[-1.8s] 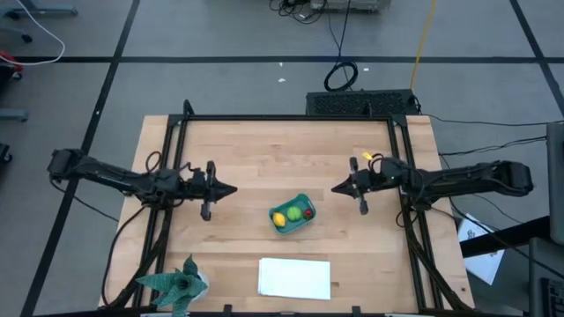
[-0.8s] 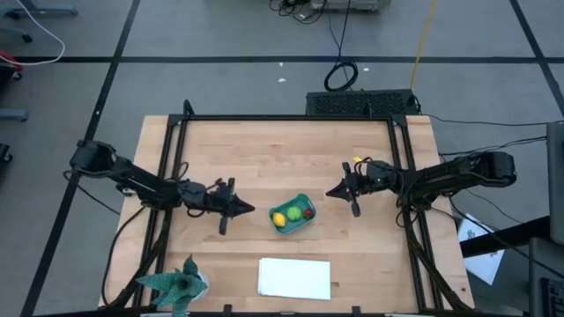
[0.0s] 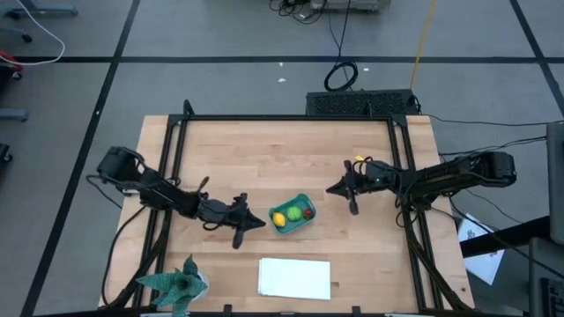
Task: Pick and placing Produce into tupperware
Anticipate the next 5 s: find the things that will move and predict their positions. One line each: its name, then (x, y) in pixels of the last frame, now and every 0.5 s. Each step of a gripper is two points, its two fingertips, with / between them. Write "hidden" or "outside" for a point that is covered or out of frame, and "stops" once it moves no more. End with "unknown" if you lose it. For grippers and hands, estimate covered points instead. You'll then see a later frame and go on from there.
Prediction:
yellow lemon: (279, 219) (279, 219) (279, 219) (279, 219) (279, 219) (279, 219) (279, 219) (279, 215) (280, 210) stops
robot's left gripper: (266, 225)/(266, 225) (264, 227)/(264, 227) (262, 228)/(262, 228) (267, 232)/(267, 232) (269, 232)/(269, 232) (270, 229)/(270, 229) (271, 224)/(271, 224) (272, 219)/(272, 219) (274, 210)/(274, 210) (274, 205)/(274, 205) (275, 204)/(275, 204)
robot's right gripper: (326, 191)/(326, 191) (326, 190)/(326, 190) (323, 193)/(323, 193) (317, 197)/(317, 197) (317, 199)/(317, 199) (316, 198)/(316, 198) (315, 200)/(315, 200) stops

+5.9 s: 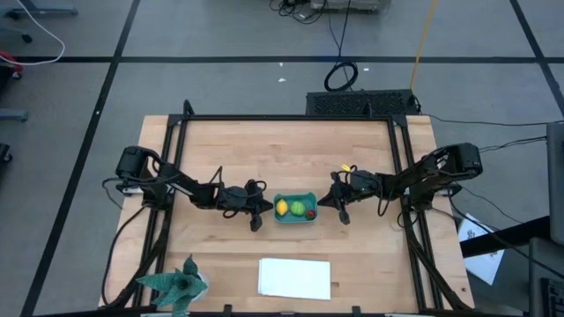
robot's left gripper: (275, 207)/(275, 207) (273, 208)/(273, 208) (272, 207)/(272, 207) (274, 207)/(274, 207) (274, 206)/(274, 206) (274, 206)/(274, 207) (270, 207)/(270, 207) (268, 205)/(268, 206) (264, 205)/(264, 205) (249, 188)/(249, 188) (234, 181)/(234, 181)
robot's right gripper: (316, 204)/(316, 204) (316, 204)/(316, 204) (317, 204)/(317, 204) (316, 206)/(316, 206) (316, 207)/(316, 207) (316, 207)/(316, 207) (316, 207)/(316, 207) (317, 207)/(317, 207) (326, 201)/(326, 201) (334, 198)/(334, 198) (337, 196)/(337, 196)

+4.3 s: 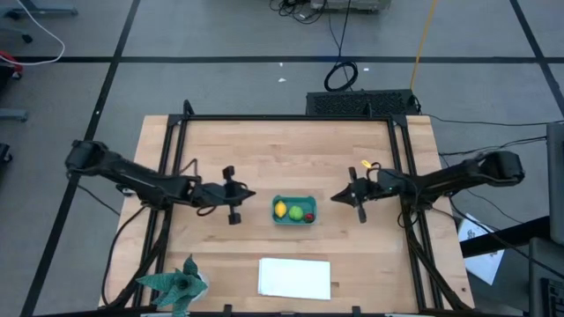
robot's left gripper: (256, 194)/(256, 194) (240, 183)/(240, 183) (229, 181)/(229, 181) (222, 176)/(222, 176) (216, 163)/(216, 163) (216, 172)/(216, 172) (215, 183)/(215, 183) (217, 184)/(217, 184) stops
robot's right gripper: (330, 199)/(330, 199) (336, 197)/(336, 197) (337, 196)/(337, 196) (338, 194)/(338, 194) (338, 192)/(338, 192) (338, 191)/(338, 191) (338, 191)/(338, 191) (338, 191)/(338, 191) (339, 188)/(339, 188) (342, 183)/(342, 183) (350, 180)/(350, 180)

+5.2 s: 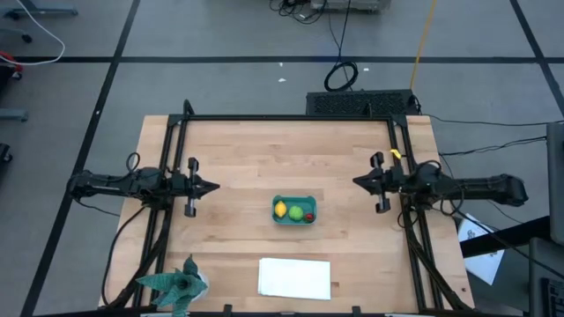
robot's right gripper: (352, 181)/(352, 181) (351, 185)/(351, 185) (351, 189)/(351, 189) stops

